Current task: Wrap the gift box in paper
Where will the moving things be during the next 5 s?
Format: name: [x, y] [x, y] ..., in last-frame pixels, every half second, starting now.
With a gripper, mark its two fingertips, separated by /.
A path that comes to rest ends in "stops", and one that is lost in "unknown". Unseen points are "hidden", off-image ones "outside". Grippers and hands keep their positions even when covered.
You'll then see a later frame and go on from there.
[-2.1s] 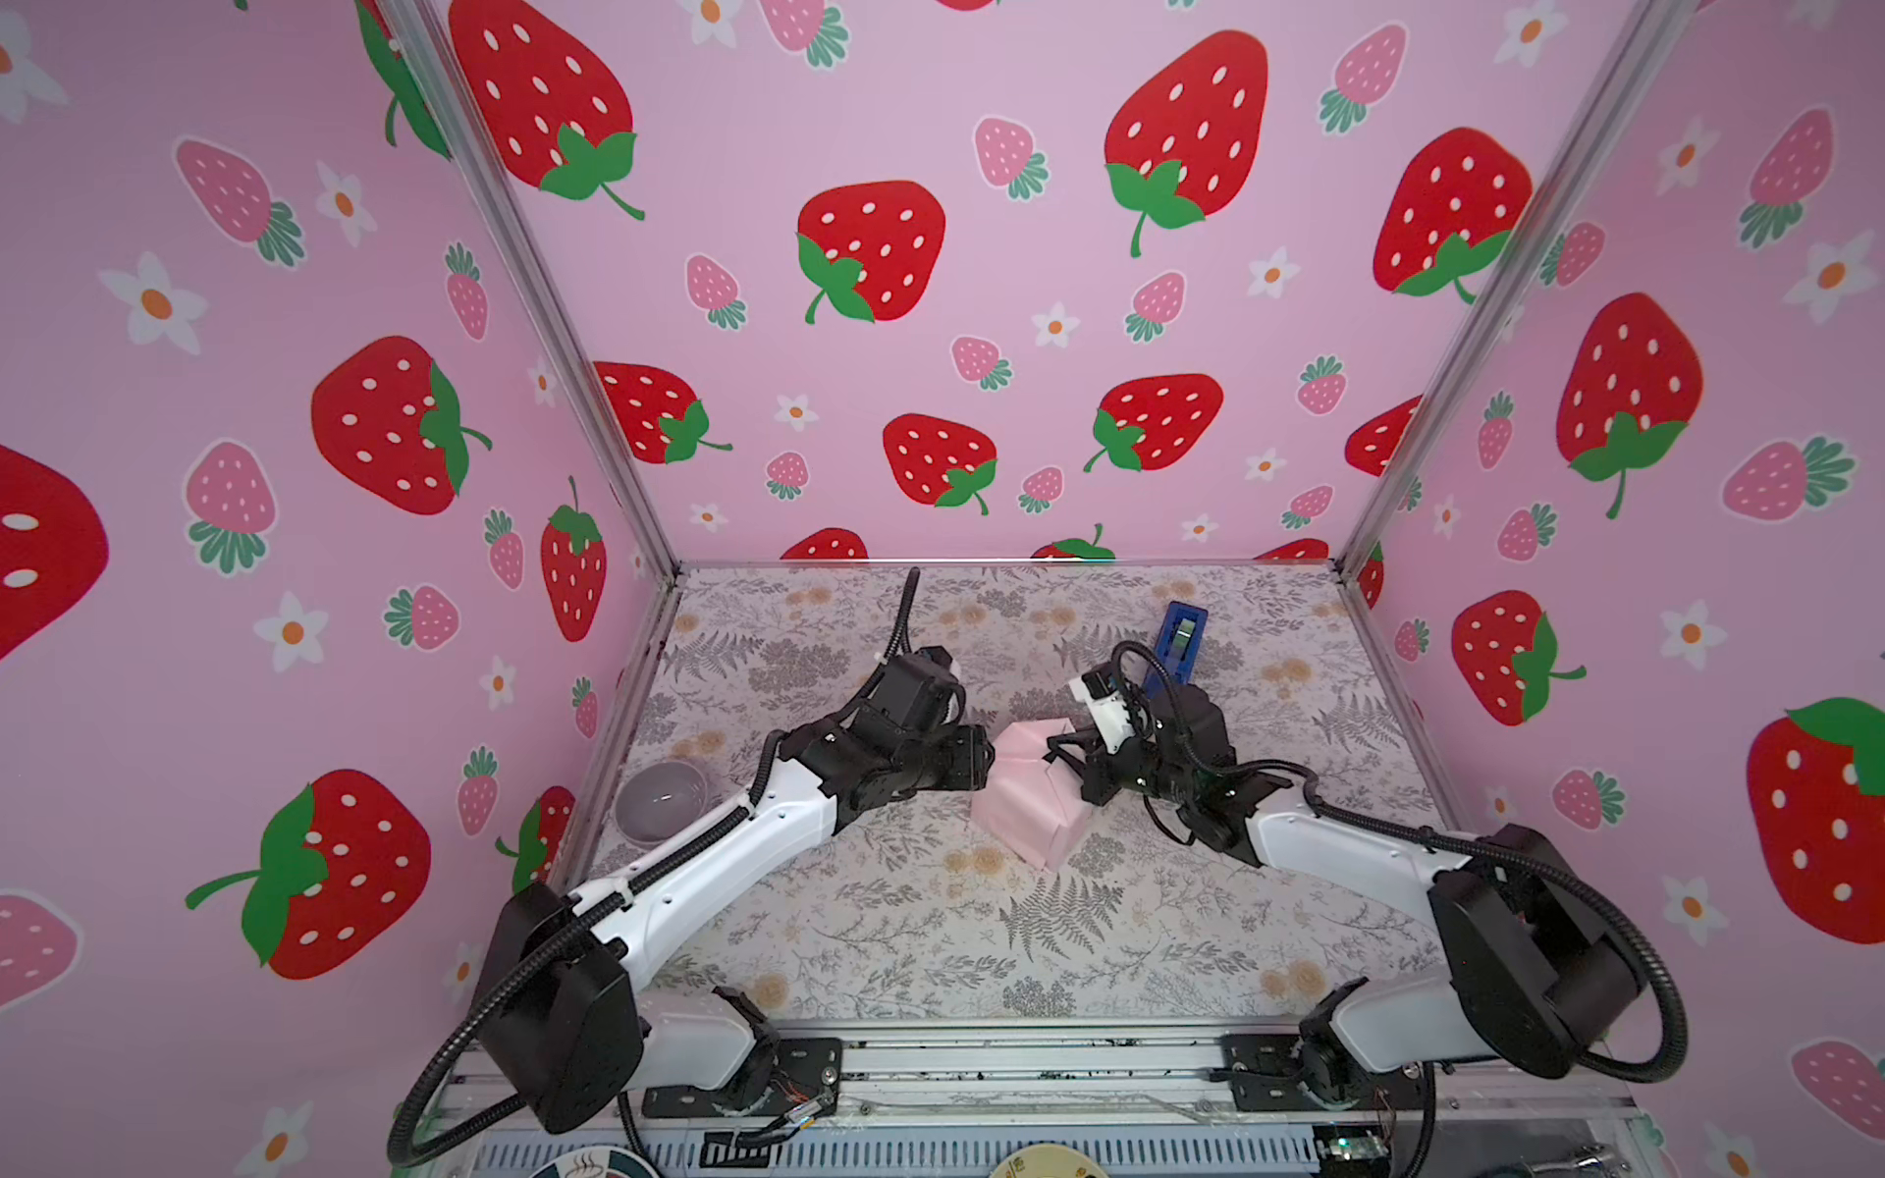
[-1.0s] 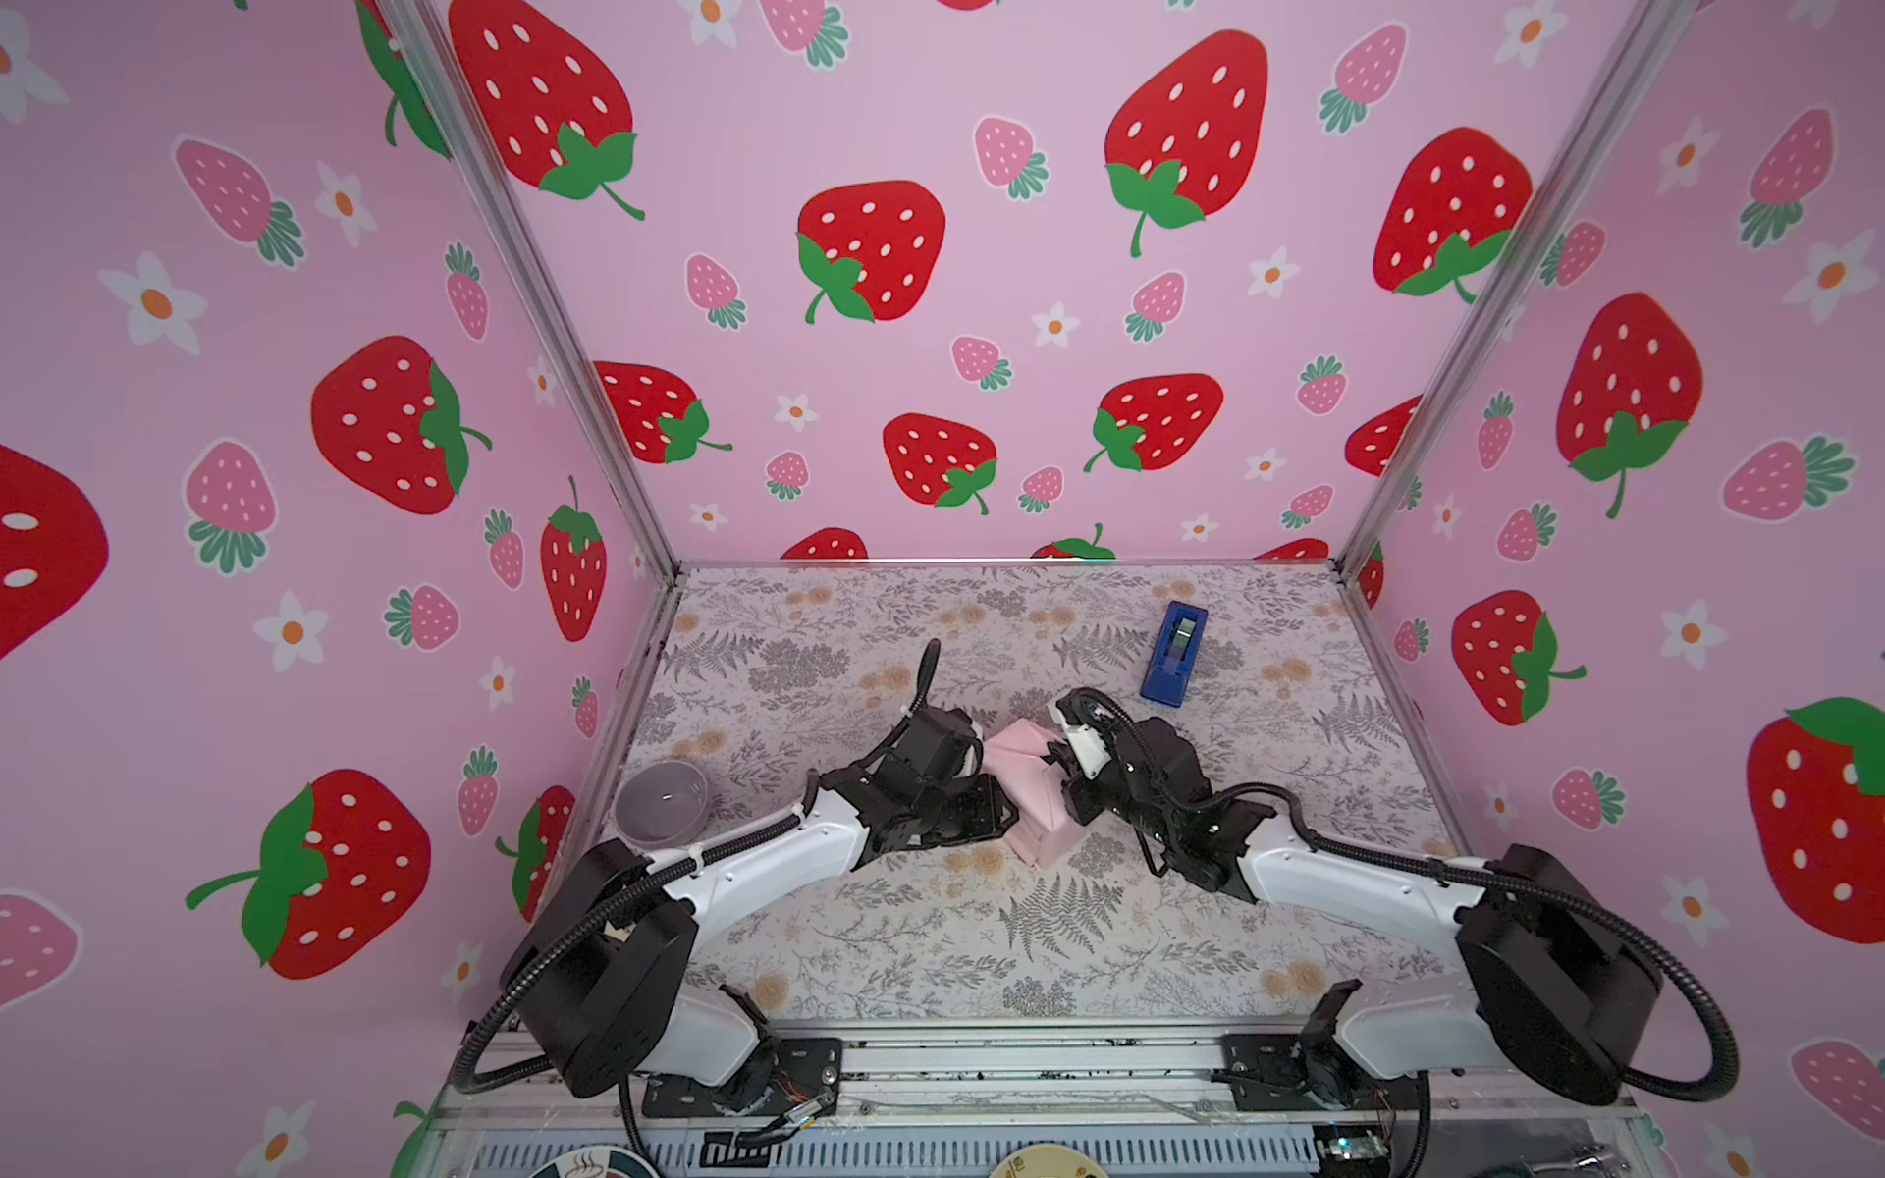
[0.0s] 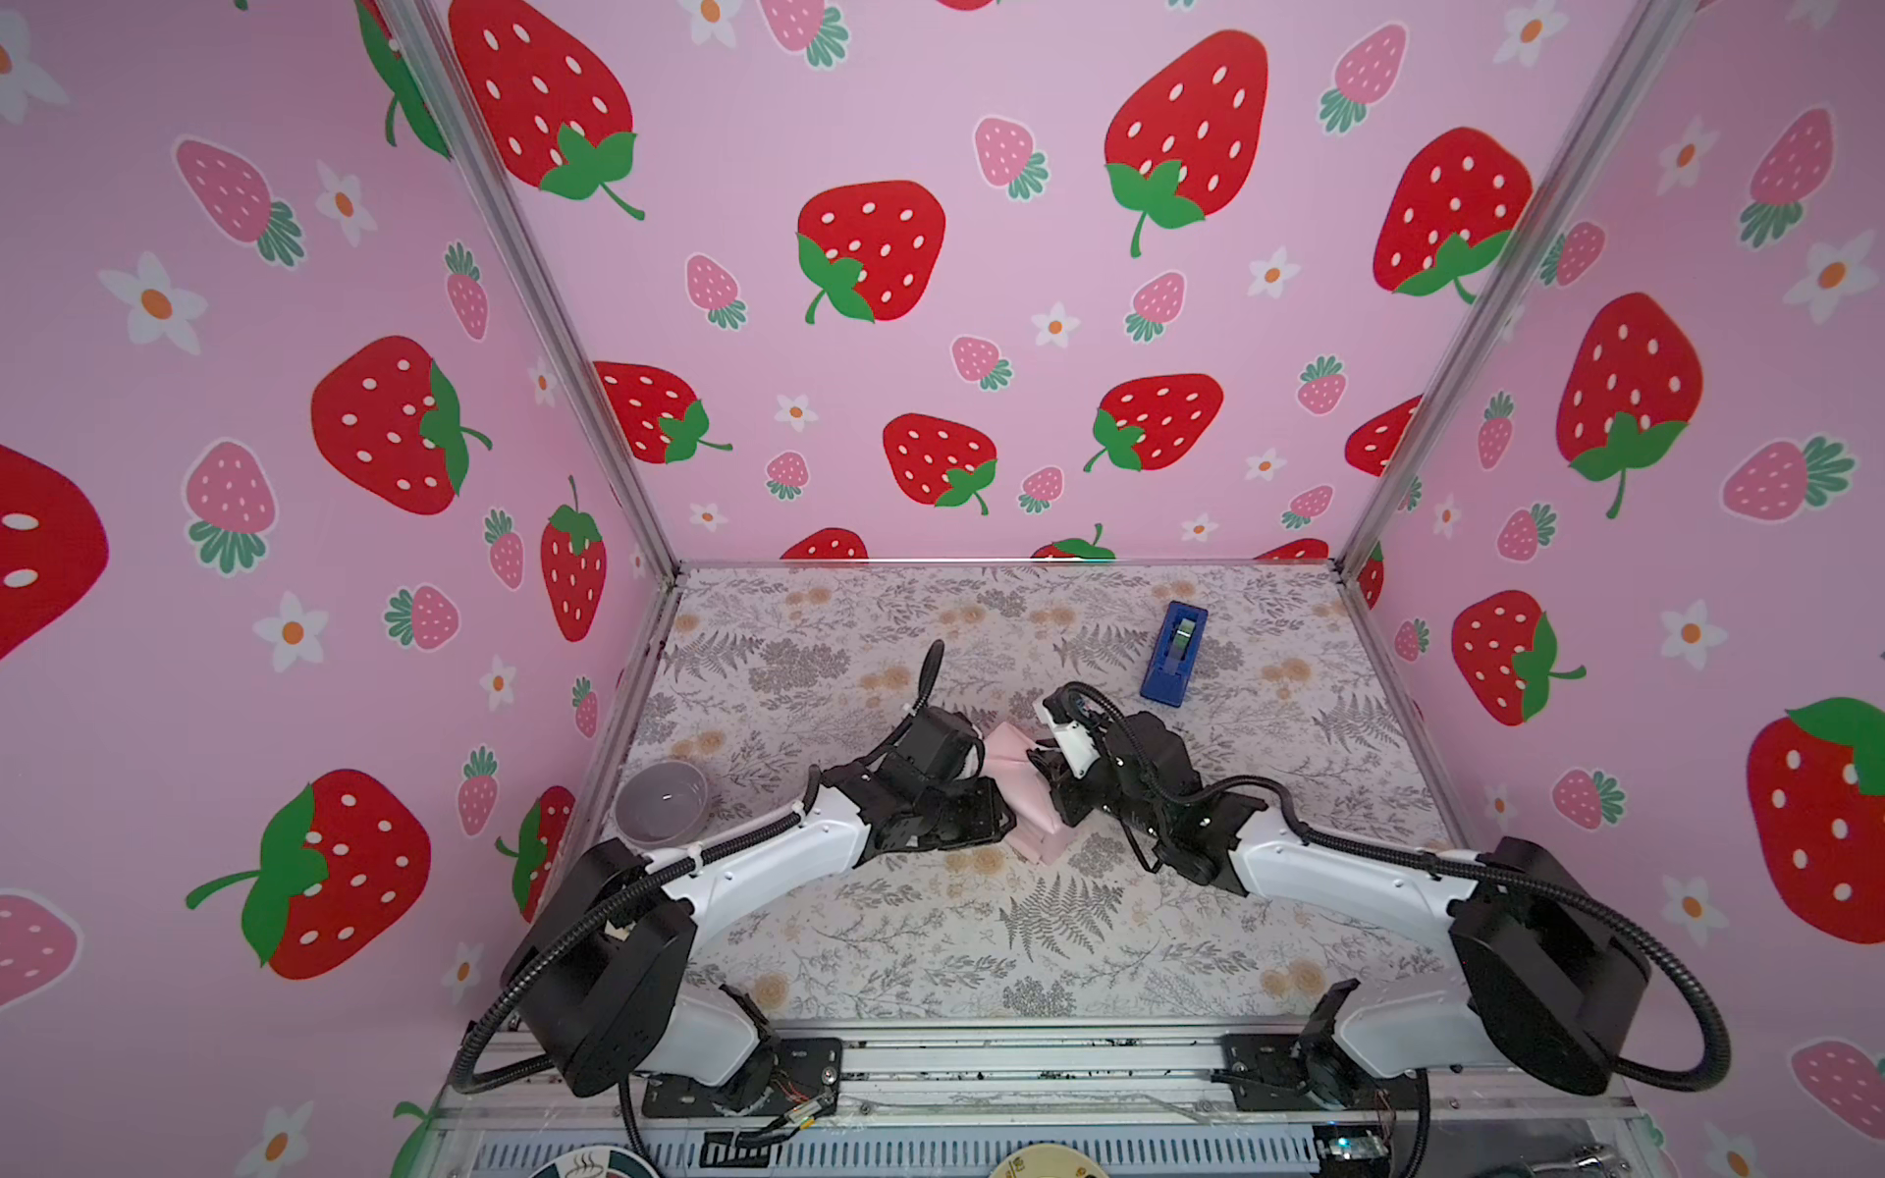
robot's left gripper: [994, 821]/[1015, 818] [993, 821]/[1014, 817] [992, 819]/[1013, 815] [989, 815]/[1010, 811] [955, 727]/[995, 722] [969, 747]/[1009, 746] [973, 755]/[1010, 753] stops
robot's right gripper: [1025, 756]/[1033, 750] [1016, 763]/[1027, 754] [1004, 778]/[1020, 763] [998, 789]/[1014, 772] [998, 790]/[1013, 774] [997, 791]/[1012, 775] [997, 791]/[1012, 775] [1009, 806]/[1022, 795] [1033, 826]/[1037, 825] [1069, 797]/[1073, 797] [1038, 789]/[1062, 819]

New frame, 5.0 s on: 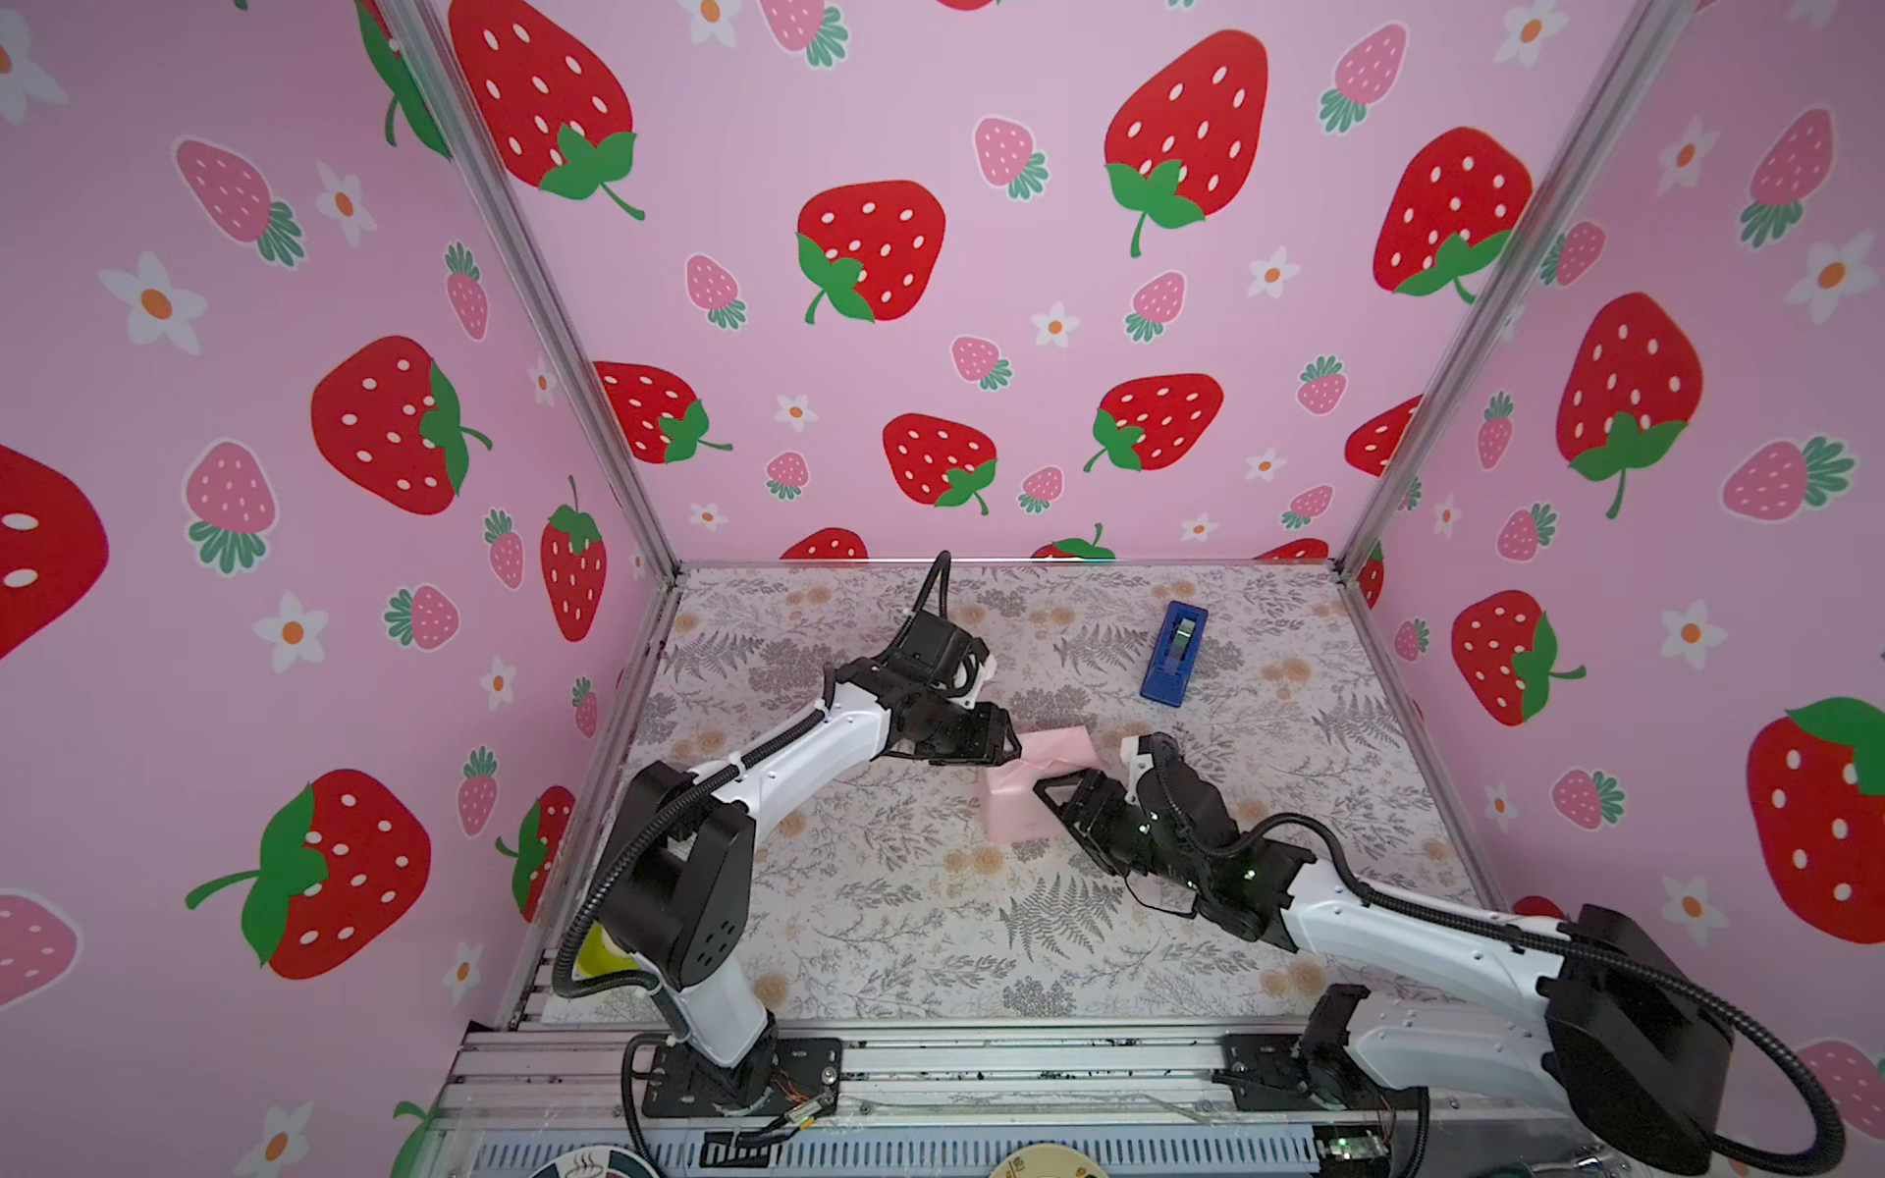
pink paper-wrapped gift box: [1040, 783] [1040, 783] [1040, 783] [1040, 783] [1034, 786] [1015, 786] [1004, 801] stops
robot's right gripper: [1038, 785]/[1062, 819] [1051, 745]/[1062, 801] [1048, 762]/[1058, 808] [1041, 766]/[1054, 811] [1043, 768]/[1059, 802] [1023, 769]/[1049, 783] [1007, 784]/[1033, 785] [1007, 786]/[1031, 786] [1011, 780]/[1038, 780] [1120, 672]/[1144, 685] [1186, 657]/[1193, 669]

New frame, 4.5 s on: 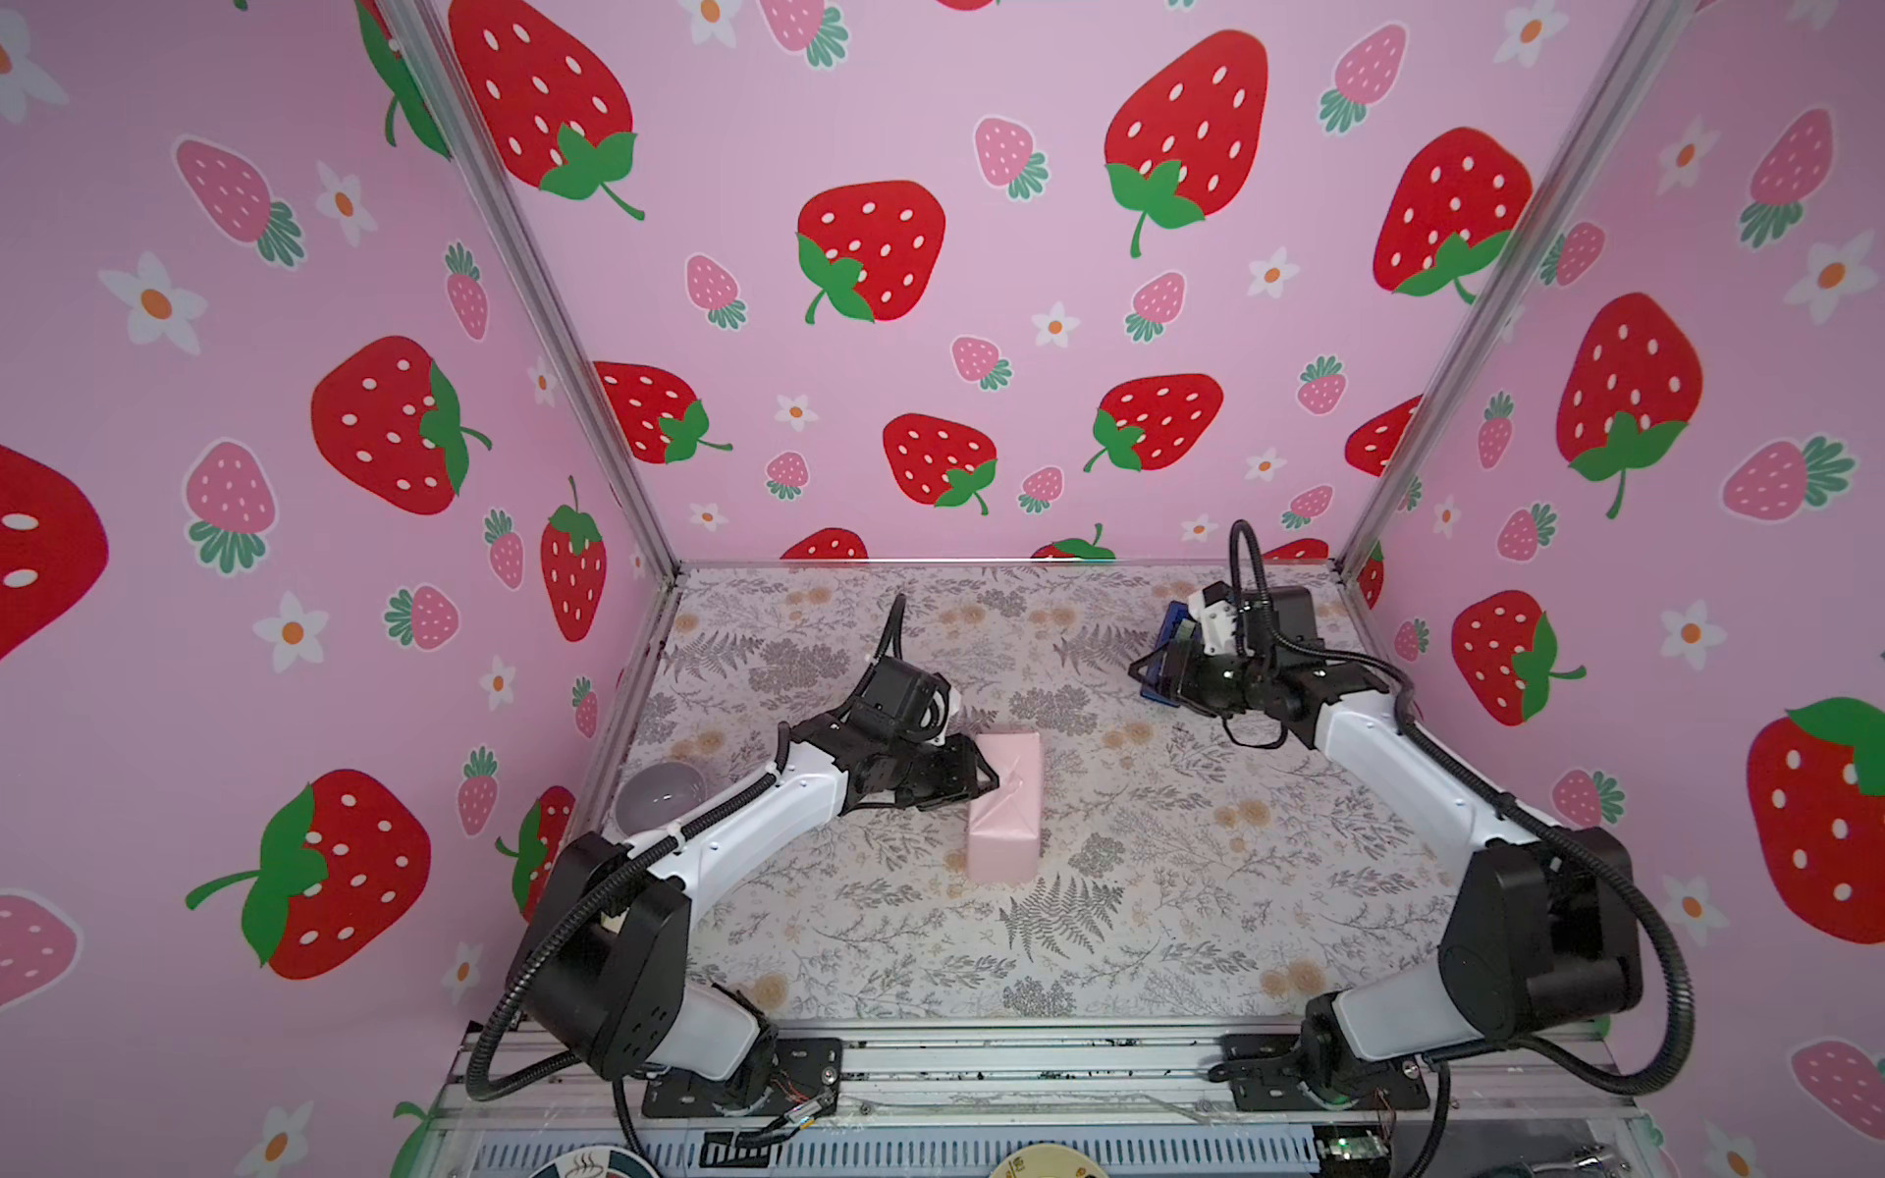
pink paper-wrapped gift box: [1004, 807] [1004, 807] [1004, 807] [1004, 807] [1004, 807] [1006, 807] [1009, 807] [1021, 802] [1050, 800] [1073, 811] [1082, 816]
robot's left gripper: [973, 788]/[996, 783] [974, 788]/[998, 782] [972, 788]/[996, 783] [972, 788]/[996, 783] [972, 788]/[996, 783] [973, 787]/[997, 783] [976, 787]/[1000, 783] [989, 776]/[1014, 776] [1024, 767]/[1046, 775] [1060, 777]/[1079, 791] [1062, 777]/[1081, 793]
robot's right gripper: [1131, 668]/[1154, 682] [1185, 657]/[1191, 669] [1169, 655]/[1173, 664] [1168, 656]/[1168, 656] [1169, 652]/[1169, 652] [1148, 711]/[1148, 711] [1168, 738]/[1168, 738] [1176, 720]/[1176, 720] [1115, 738]/[1115, 738] [1108, 761]/[1109, 761] [1075, 760]/[1075, 760]

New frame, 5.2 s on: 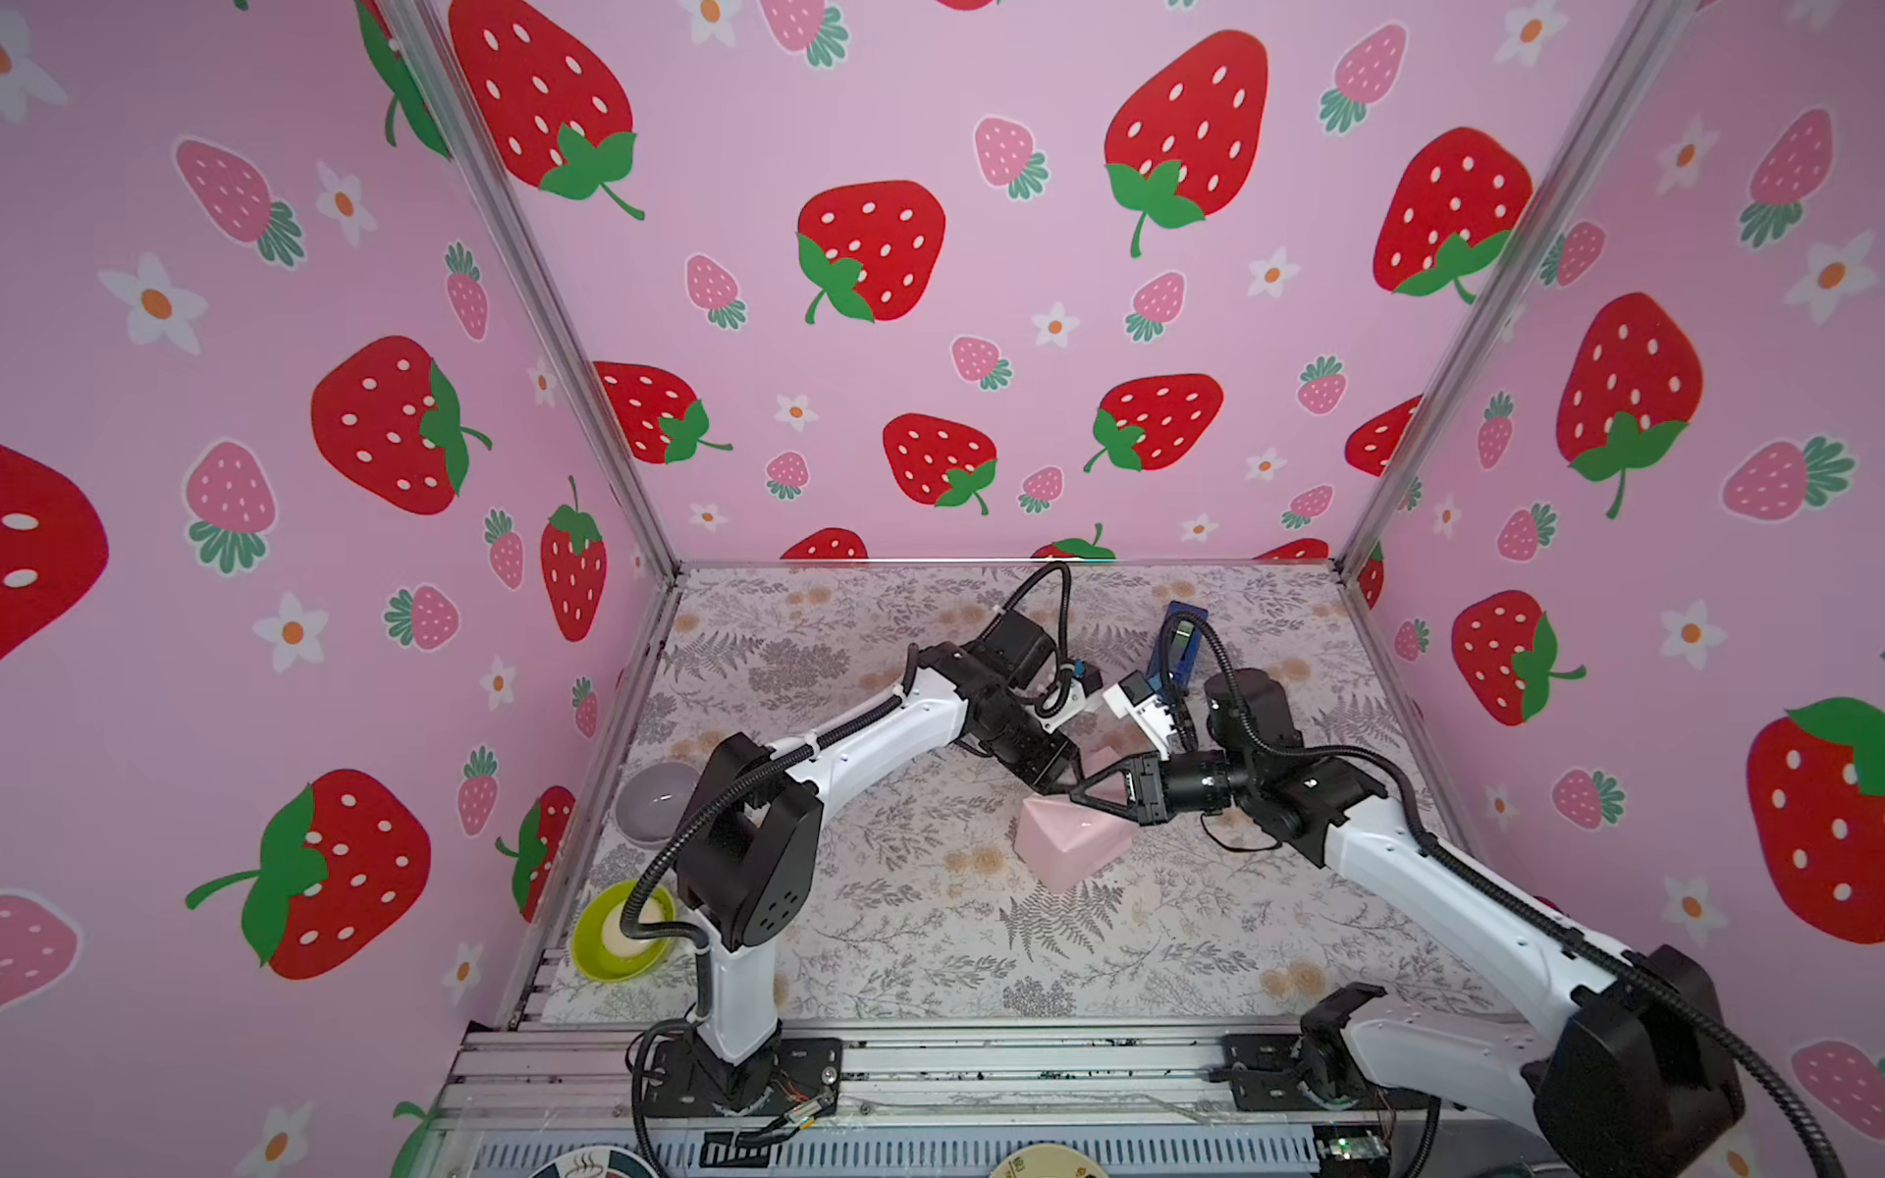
robot's left gripper: [1062, 777]/[1080, 792] [1062, 777]/[1080, 792] [1062, 777]/[1080, 792] [1063, 777]/[1081, 793] [1030, 748]/[1054, 767] [1053, 756]/[1073, 769] [1068, 766]/[1087, 777] stops
robot's right gripper: [1071, 794]/[1071, 794] [1088, 809]/[1088, 809] [1092, 807]/[1092, 807] [1092, 807]/[1092, 808] [1094, 809]/[1094, 809] [1094, 808]/[1094, 808] [1094, 808]/[1094, 809] [1094, 806]/[1101, 811] [1125, 810]/[1127, 811] [1092, 785]/[1092, 785] [1101, 803]/[1101, 803]

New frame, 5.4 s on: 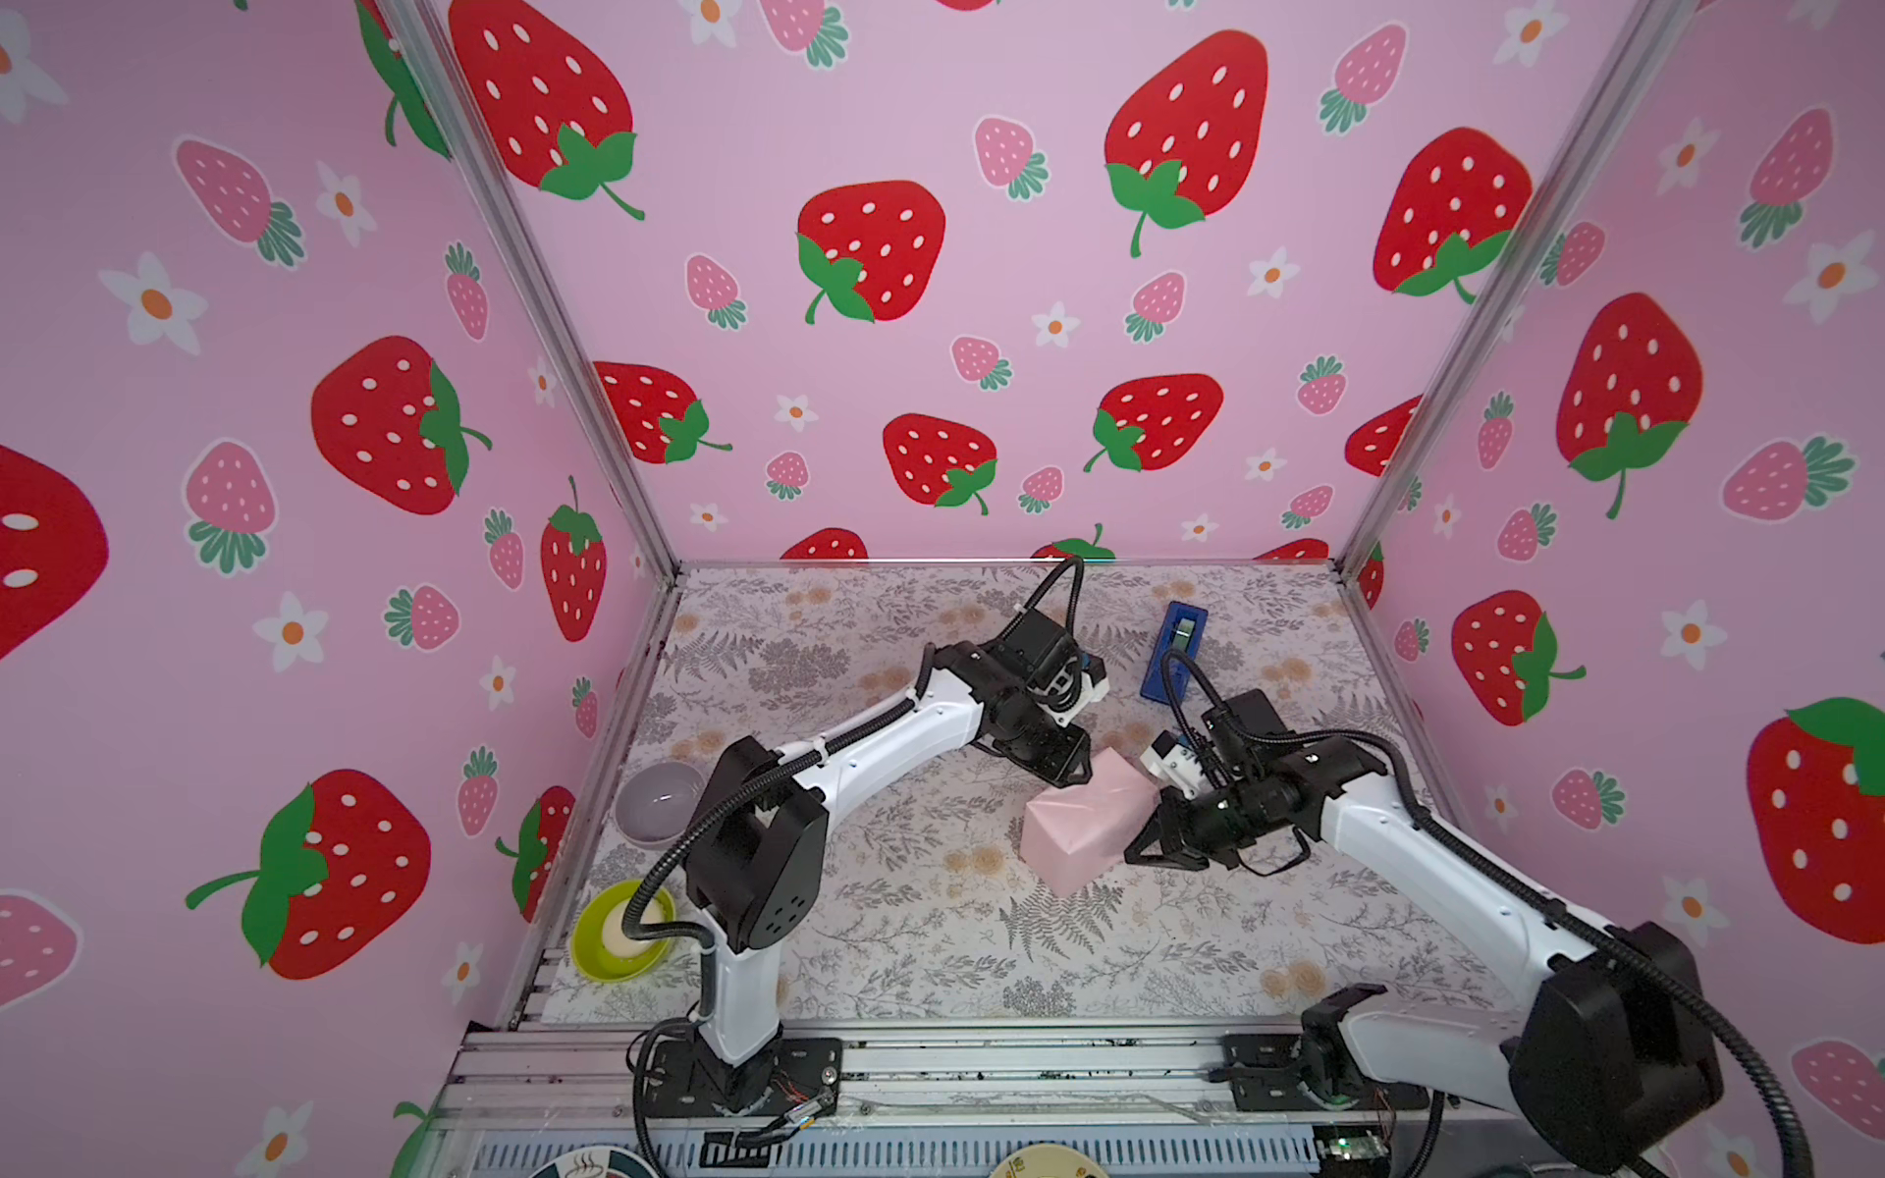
pink paper-wrapped gift box: [1090, 819] [1084, 822] [1084, 825] [1084, 825] [1084, 825] [1046, 767] [993, 706] [995, 707] [987, 723] [968, 739] [966, 739]
robot's left gripper: [1069, 768]/[1088, 779] [1050, 754]/[1079, 771] [1052, 770]/[1112, 820] [1041, 801]/[1096, 853] [1051, 813]/[1094, 853] [1017, 757]/[1066, 778] [954, 718]/[989, 701] [968, 733]/[993, 707] [943, 755]/[980, 729] [888, 767]/[941, 745] [800, 759]/[868, 748]
robot's right gripper: [1126, 859]/[1127, 859] [1132, 841]/[1132, 841] [1144, 828]/[1145, 828] [1147, 822]/[1147, 822] [1148, 821]/[1148, 821] [1174, 802]/[1175, 802] [1168, 802]/[1168, 802] [1163, 804]/[1163, 804] [1162, 806]/[1163, 806] [1165, 776]/[1198, 790] [1218, 744]/[1287, 765]

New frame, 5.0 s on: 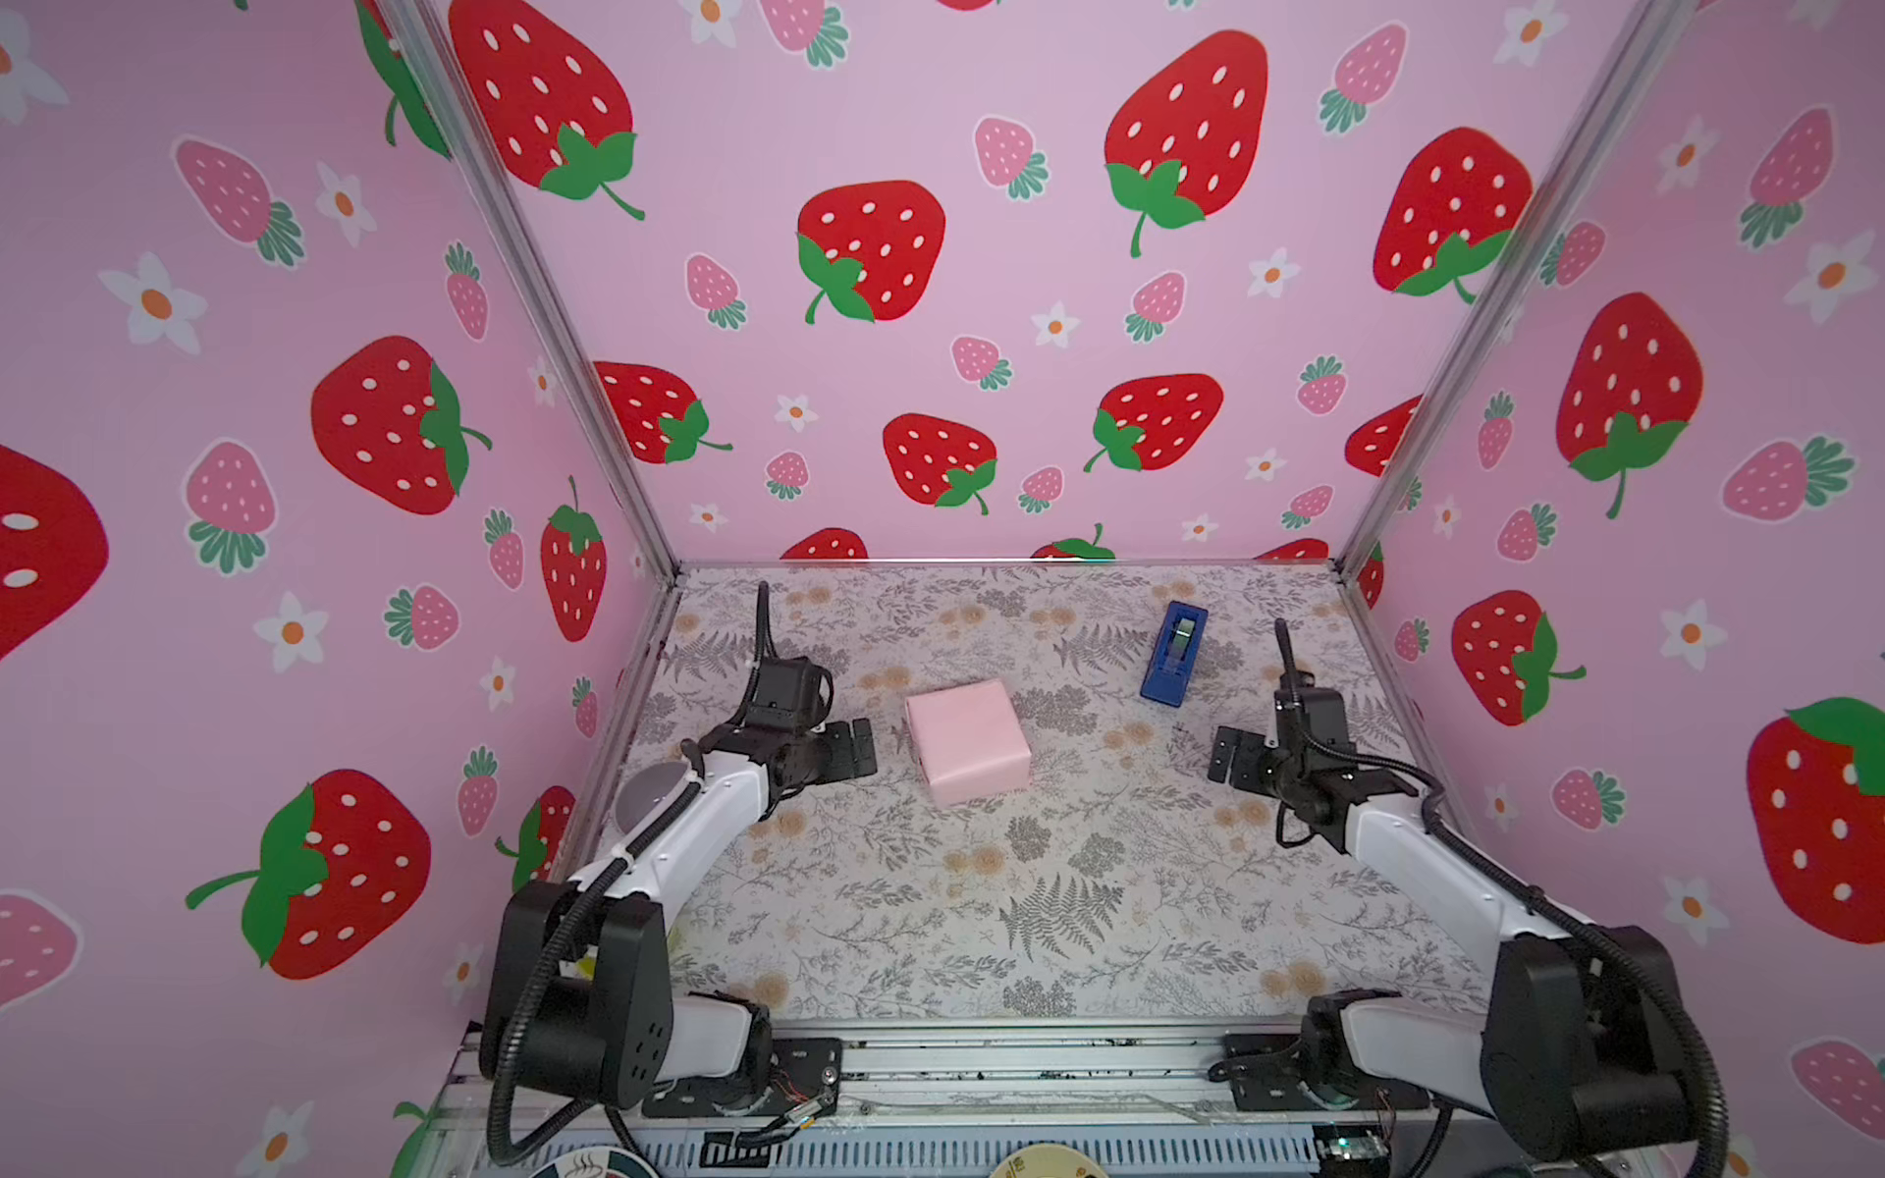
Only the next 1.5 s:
robot's left gripper: [800, 759]/[868, 748] [757, 762]/[827, 762] [755, 729]/[822, 727] [754, 724]/[820, 722]
robot's right gripper: [1218, 744]/[1287, 765] [1250, 734]/[1324, 747] [1251, 713]/[1324, 724] [1251, 713]/[1324, 724]

